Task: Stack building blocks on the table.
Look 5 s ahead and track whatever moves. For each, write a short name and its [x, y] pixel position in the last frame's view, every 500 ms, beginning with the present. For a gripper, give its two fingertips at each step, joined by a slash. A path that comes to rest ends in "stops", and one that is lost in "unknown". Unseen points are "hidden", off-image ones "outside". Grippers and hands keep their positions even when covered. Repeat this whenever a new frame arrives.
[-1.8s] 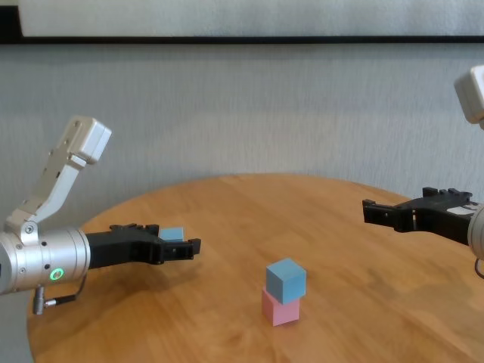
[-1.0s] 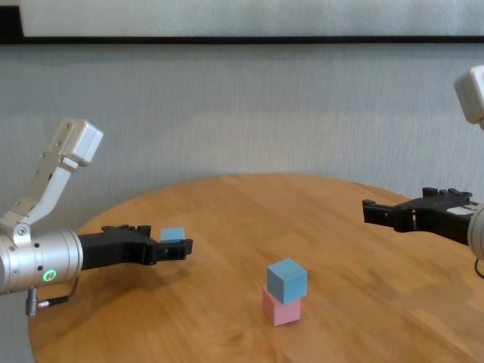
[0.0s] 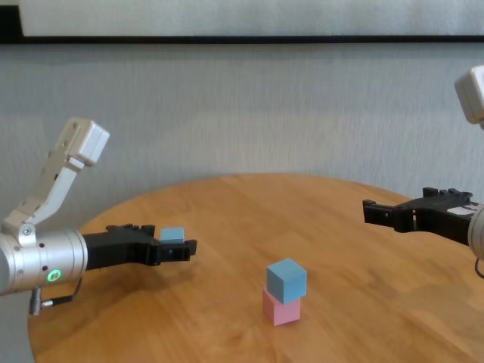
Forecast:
robot's left gripper: [152, 229]/[191, 242] [157, 232]/[196, 246] [159, 234]/[197, 248] [159, 234]/[197, 247] [160, 234]/[196, 247] [164, 235]/[192, 245] stops

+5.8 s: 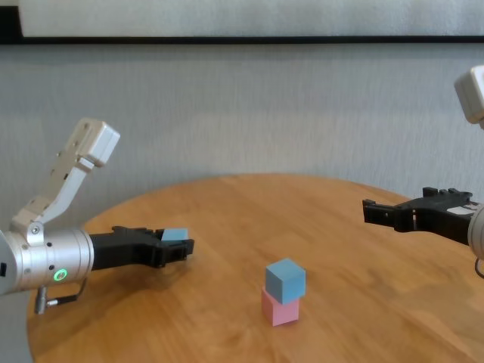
light blue cube: [175, 244] [160, 250] [156, 232] [172, 221] [208, 229] [222, 225] [236, 218] [265, 226] [277, 233] [280, 242] [281, 255]
robot's left gripper: [161, 237]/[183, 245] [149, 239]/[172, 246] [144, 225]/[167, 232] [163, 206]/[185, 217] [201, 214]/[223, 226] [215, 212]/[238, 224] [230, 202]/[253, 215] [258, 211]/[283, 224] [267, 215]/[292, 230] [270, 226]/[296, 240] [272, 235]/[298, 249]

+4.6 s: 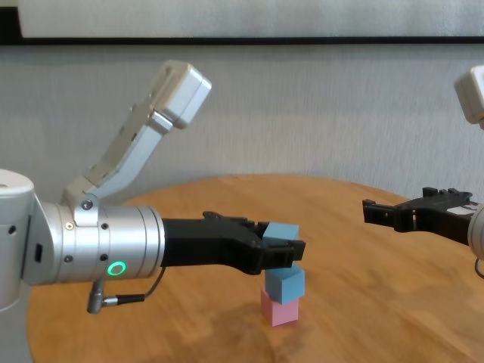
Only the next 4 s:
light blue cube: [281, 244] [281, 253] [283, 247] [286, 249] [286, 249] [286, 249] [286, 253] stops
robot's left gripper: [271, 229]/[297, 243] [272, 235]/[298, 249] [274, 231]/[300, 245] [276, 235]/[302, 249] [276, 239]/[302, 252] [277, 235]/[303, 249] [272, 227]/[308, 245] [251, 206]/[296, 228] [182, 183]/[226, 202]

